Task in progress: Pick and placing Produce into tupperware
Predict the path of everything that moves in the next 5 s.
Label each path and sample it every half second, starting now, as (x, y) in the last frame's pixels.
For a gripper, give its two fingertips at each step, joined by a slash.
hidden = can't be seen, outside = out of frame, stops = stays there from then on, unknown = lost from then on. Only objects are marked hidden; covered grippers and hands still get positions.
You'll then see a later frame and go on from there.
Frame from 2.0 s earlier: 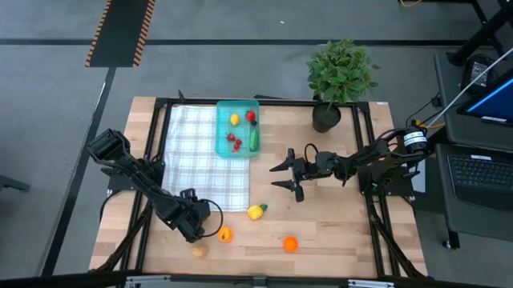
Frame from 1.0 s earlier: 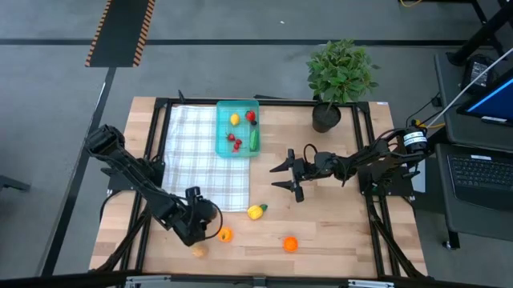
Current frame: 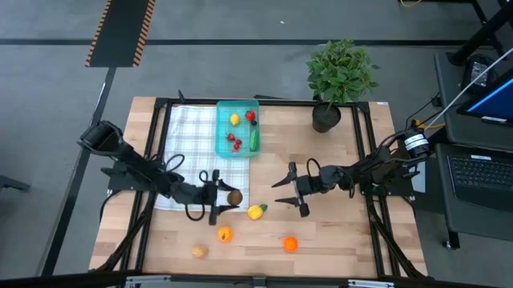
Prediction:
brown kiwi: (235, 198) (236, 176) (237, 155) (240, 141) (240, 127) (234, 120) (232, 121) hidden hidden hidden (228, 120)
robot's left gripper: (240, 192)/(239, 206) (242, 180)/(240, 194) (240, 149)/(244, 161) (237, 135)/(243, 145) (241, 121)/(248, 130) (229, 119)/(235, 128) (228, 120)/(234, 129) (226, 119)/(232, 127) (227, 117)/(234, 127) (233, 118)/(238, 130) (231, 149)/(233, 163)
robot's right gripper: (274, 200)/(272, 188) (272, 197)/(270, 184) (266, 167)/(269, 155) (267, 152)/(271, 141) (268, 149)/(272, 140) (268, 154)/(272, 144) (268, 154)/(272, 144) (268, 154)/(272, 144) (269, 154)/(272, 145) (268, 157)/(271, 146) (268, 169)/(269, 157)

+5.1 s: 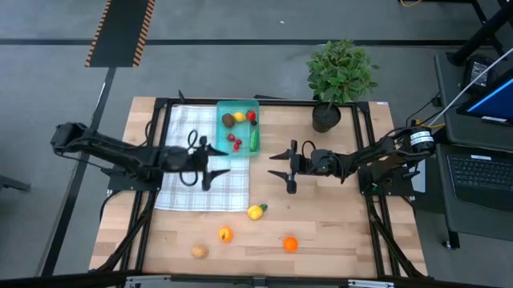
robot's left gripper: (229, 154)/(231, 169) (224, 179)/(222, 194) (222, 186)/(219, 201) (222, 201)/(218, 216) (227, 208)/(223, 223) (229, 204)/(226, 219) stops
robot's right gripper: (268, 171)/(269, 159) (270, 186)/(268, 174) (269, 196)/(267, 183) (268, 211)/(264, 198) (267, 212)/(263, 199) (259, 217)/(256, 203) (261, 218)/(257, 201) (261, 220)/(256, 203) (259, 222)/(253, 205) stops

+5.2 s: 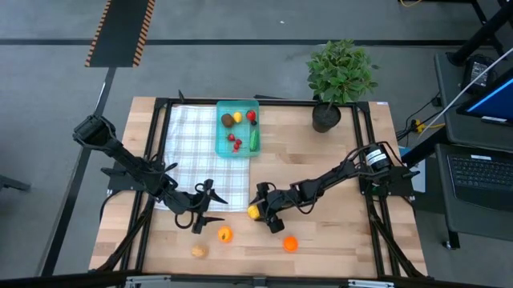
yellow bell pepper: (256, 211) (254, 209) (253, 208) (258, 201) (266, 193) (271, 184) (271, 169) (272, 154) (265, 141) (250, 130) (245, 133)
robot's left gripper: (228, 204)/(225, 219) (228, 204)/(225, 219) (228, 204)/(225, 219) (235, 194)/(232, 209) (242, 184)/(237, 199) (233, 178)/(228, 192) (231, 151)/(234, 165) (229, 148)/(234, 161) (227, 143)/(233, 155) (225, 134)/(231, 145) (226, 134)/(232, 145)
robot's right gripper: (255, 220)/(250, 205) (254, 217)/(251, 207) (251, 215)/(249, 205) (252, 198)/(250, 187) (266, 192)/(265, 181) (269, 194)/(267, 182) (265, 173)/(268, 163) (267, 160)/(272, 151) (261, 147)/(265, 138) (245, 135)/(250, 127) (240, 137)/(245, 129)

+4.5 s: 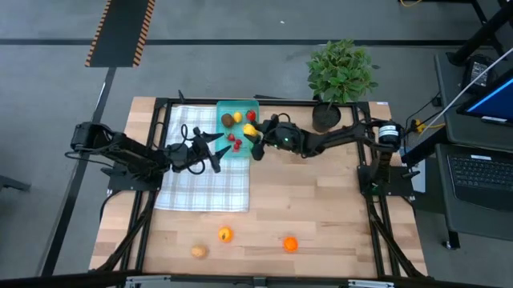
robot's left gripper: (225, 134)/(231, 145) (226, 134)/(232, 145) (227, 136)/(233, 147) (228, 138)/(233, 150) (228, 138)/(233, 150) (228, 139)/(233, 150) (231, 149)/(233, 163) (225, 180)/(222, 194) (221, 192)/(216, 206) stops
robot's right gripper: (245, 135)/(250, 127) (240, 137)/(245, 129) (241, 137)/(245, 129) (240, 137)/(245, 130) (239, 137)/(244, 129) (237, 136)/(243, 126) (245, 148)/(248, 136) (267, 177)/(267, 163) (269, 186)/(268, 171) stops

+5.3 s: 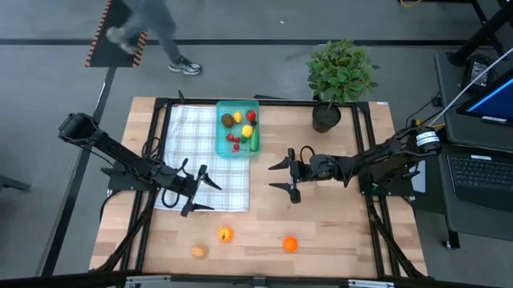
robot's left gripper: (222, 190)/(215, 209) (223, 194)/(217, 213) (226, 207)/(223, 226) (228, 220)/(225, 239) (225, 228)/(220, 248) (227, 224)/(224, 244) (228, 224)/(225, 243) (228, 223)/(226, 242) (230, 222)/(228, 239) (228, 224)/(228, 238) (225, 222)/(225, 236)

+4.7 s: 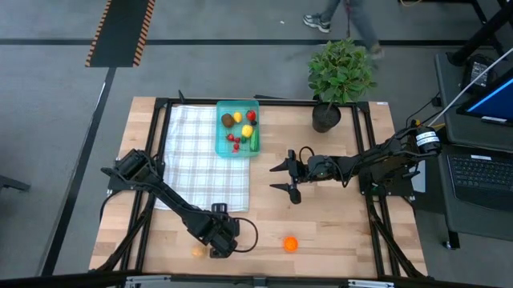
orange bell pepper: hidden hidden hidden (216, 197) (218, 187) (220, 176) (222, 164) (221, 152) (226, 137) (227, 131) (228, 127)
robot's left gripper: (227, 224)/(227, 237) (227, 221)/(225, 235) (221, 203)/(221, 217) (222, 191)/(221, 205) (224, 184)/(222, 198) (226, 180)/(224, 194) (226, 157)/(228, 170) (224, 145)/(229, 156) (226, 131)/(233, 141) (228, 124)/(235, 134) (229, 122)/(235, 132)
robot's right gripper: (270, 185)/(270, 172) (270, 186)/(270, 172) (272, 193)/(270, 179) (270, 192)/(268, 178) (270, 193)/(268, 178) (273, 199)/(268, 184) (268, 180)/(268, 173) (267, 167)/(268, 163) (267, 160)/(268, 156) (268, 153)/(269, 149) (269, 156)/(270, 152)

